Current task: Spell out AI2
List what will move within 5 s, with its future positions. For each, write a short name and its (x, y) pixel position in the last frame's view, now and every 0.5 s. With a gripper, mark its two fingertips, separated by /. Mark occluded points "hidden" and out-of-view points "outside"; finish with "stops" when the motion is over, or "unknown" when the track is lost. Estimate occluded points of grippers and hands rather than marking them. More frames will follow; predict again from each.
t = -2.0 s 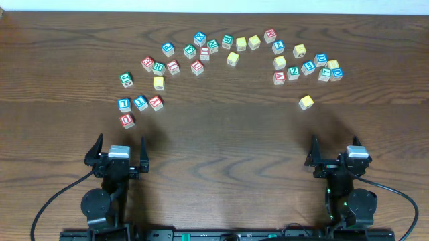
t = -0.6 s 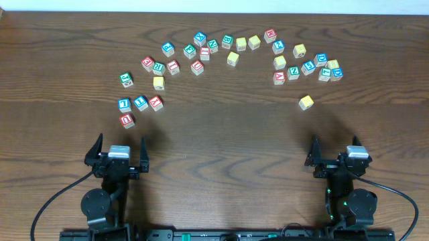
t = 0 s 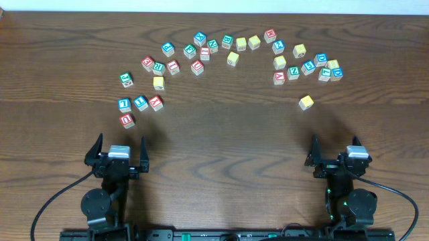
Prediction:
robot's left gripper: (103, 135)/(141, 138) (102, 136)/(140, 137) (104, 137)/(140, 137) (97, 118)/(136, 120) (94, 100)/(131, 101) (115, 88)/(148, 89) (125, 83)/(157, 85) stops
robot's right gripper: (315, 135)/(352, 137) (315, 135)/(353, 136) (310, 135)/(347, 133) (309, 123)/(347, 119) (294, 95)/(327, 90) (281, 75)/(310, 74) (266, 77)/(293, 76) (277, 65)/(298, 76) (273, 71)/(288, 84) (273, 69)/(286, 82) (274, 74)/(283, 84)

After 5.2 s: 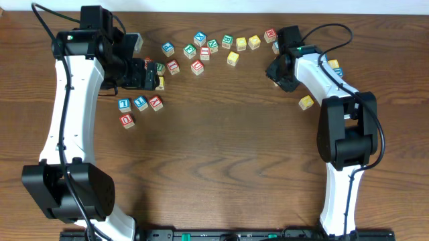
red letter A block: (278, 80) (278, 80) hidden hidden (275, 80) (275, 80) hidden (259, 86) hidden hidden hidden
robot's right gripper: (274, 76)/(283, 83) (273, 82)/(284, 85) (265, 88)/(281, 89) (266, 81)/(281, 87) (270, 74)/(282, 81) (271, 78)/(279, 83) (272, 79)/(278, 81) (258, 85)/(264, 86) (224, 106)/(230, 106) (207, 112)/(214, 111) (210, 108)/(216, 107)

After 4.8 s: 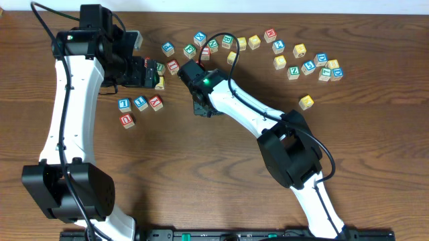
robot's left gripper: (125, 79)/(157, 80) (125, 79)/(157, 80) (125, 79)/(157, 80) (125, 79)/(157, 80) (125, 79)/(157, 81) (133, 70)/(165, 73) (133, 34)/(165, 35) (149, 52)/(173, 59) (169, 55)/(184, 64) (169, 53)/(183, 63) (169, 61)/(182, 71)
robot's right gripper: (210, 109)/(216, 108) (209, 108)/(216, 108) (208, 110)/(216, 110) (207, 109)/(217, 110) (215, 85)/(231, 87) (256, 66)/(275, 70) (266, 68)/(285, 73) (266, 70)/(286, 75) (266, 70)/(286, 75) (267, 72)/(287, 77) (267, 74)/(287, 79)

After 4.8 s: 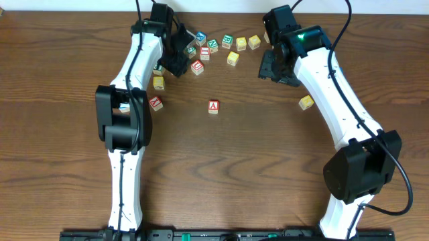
red letter I block: (173, 67) hidden hidden hidden hidden (227, 99) (232, 107) (234, 110) (232, 107) stops
robot's left gripper: (170, 60)/(184, 71) (171, 65)/(179, 71) (172, 66)/(178, 71) (166, 41)/(174, 44) (177, 41)/(186, 43) (220, 82)/(228, 86) (232, 106)/(240, 108) (229, 107)/(237, 109) (224, 106)/(238, 108) (224, 105)/(239, 108) (220, 88)/(236, 90)
robot's right gripper: (267, 73)/(287, 78) (267, 74)/(287, 79) (267, 72)/(288, 78) (277, 65)/(299, 70) (311, 58)/(333, 67) (316, 59)/(340, 69) stops

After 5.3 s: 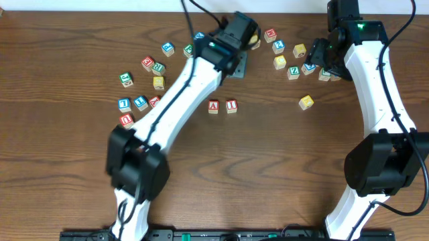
blue number 2 block: (278, 47) (278, 47) (278, 47) hidden hidden hidden hidden (263, 68) (254, 92) (251, 108) (252, 108)
robot's left gripper: (213, 56)/(236, 60) (173, 37)/(210, 42) (127, 38)/(165, 34) (128, 41)/(166, 36) (129, 41)/(166, 37) (129, 42)/(166, 37) (129, 41)/(166, 35) (129, 39)/(167, 33) stops
robot's right gripper: (314, 61)/(341, 71) (290, 50)/(318, 53) (276, 27)/(300, 28) (274, 42)/(288, 42) (272, 45)/(285, 45) (276, 45)/(283, 45) (277, 44)/(284, 44) (263, 57)/(270, 56) (248, 94)/(256, 93) (247, 97)/(254, 97) (251, 94)/(252, 94)

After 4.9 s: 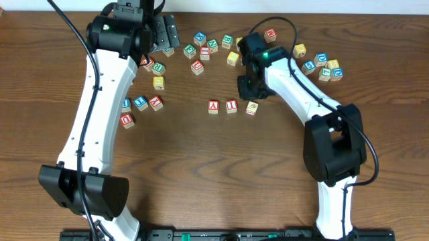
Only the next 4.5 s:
red letter I block: (231, 106) (231, 106) (231, 106) (231, 106) (231, 106) (231, 106) (231, 106) (227, 107) (225, 107) (221, 107)
blue number 2 block: (252, 108) (251, 108) hidden hidden hidden hidden hidden hidden (234, 107) (232, 107)
robot's left gripper: (129, 38)/(167, 32) (129, 38)/(167, 32) (129, 38)/(167, 32) (129, 38)/(167, 32) (129, 38)/(167, 32) (129, 38)/(167, 32) (129, 38)/(167, 32) (129, 38)/(167, 32) (129, 38)/(167, 32) (129, 52)/(166, 47)
robot's right gripper: (249, 95)/(253, 95) (253, 106)/(253, 106) (251, 110)/(251, 110) (245, 119)/(245, 119) (247, 121)/(247, 121) (258, 111)/(258, 111) (252, 102)/(252, 102) (243, 104)/(243, 104) (242, 109)/(244, 109) (238, 112)/(239, 112)

